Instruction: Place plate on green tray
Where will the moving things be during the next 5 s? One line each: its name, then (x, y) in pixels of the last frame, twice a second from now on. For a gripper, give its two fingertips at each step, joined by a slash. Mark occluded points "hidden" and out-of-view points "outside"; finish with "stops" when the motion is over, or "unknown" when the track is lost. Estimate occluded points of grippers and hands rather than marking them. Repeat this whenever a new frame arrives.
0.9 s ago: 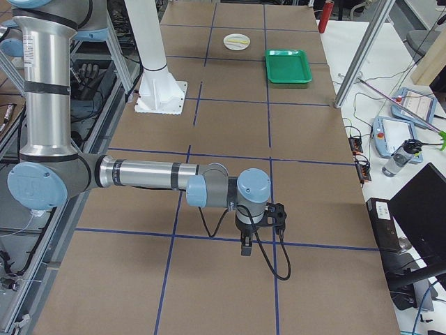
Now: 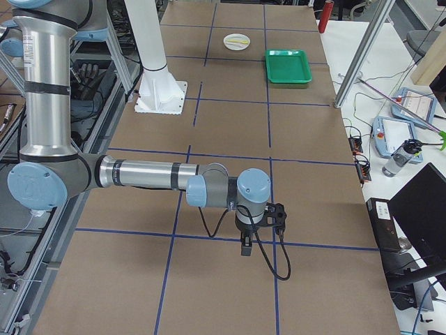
white plate with yellow utensil: (237, 42) (237, 42) (237, 42) (237, 42) (237, 42) (237, 42) (238, 42) (237, 42) (238, 41) (252, 37) (267, 40)
right gripper: outside outside (246, 9)/(246, 5) (244, 19)/(244, 16) (242, 30)/(242, 27) (240, 36)/(240, 33) (239, 36)/(239, 34) (238, 35)/(238, 34) (239, 34)/(239, 32) (252, 30)/(252, 29) (267, 33)/(267, 32)

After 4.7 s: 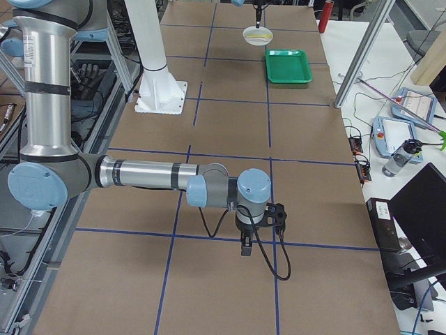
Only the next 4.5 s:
white plate with yellow utensil: (258, 36) (275, 45) (285, 54) (284, 64) stops
right gripper: (258, 29)/(258, 27) (274, 37)/(274, 36) (284, 46)/(284, 45) (283, 56)/(283, 54) (283, 51)/(282, 48) (284, 46)/(281, 43) outside outside outside outside

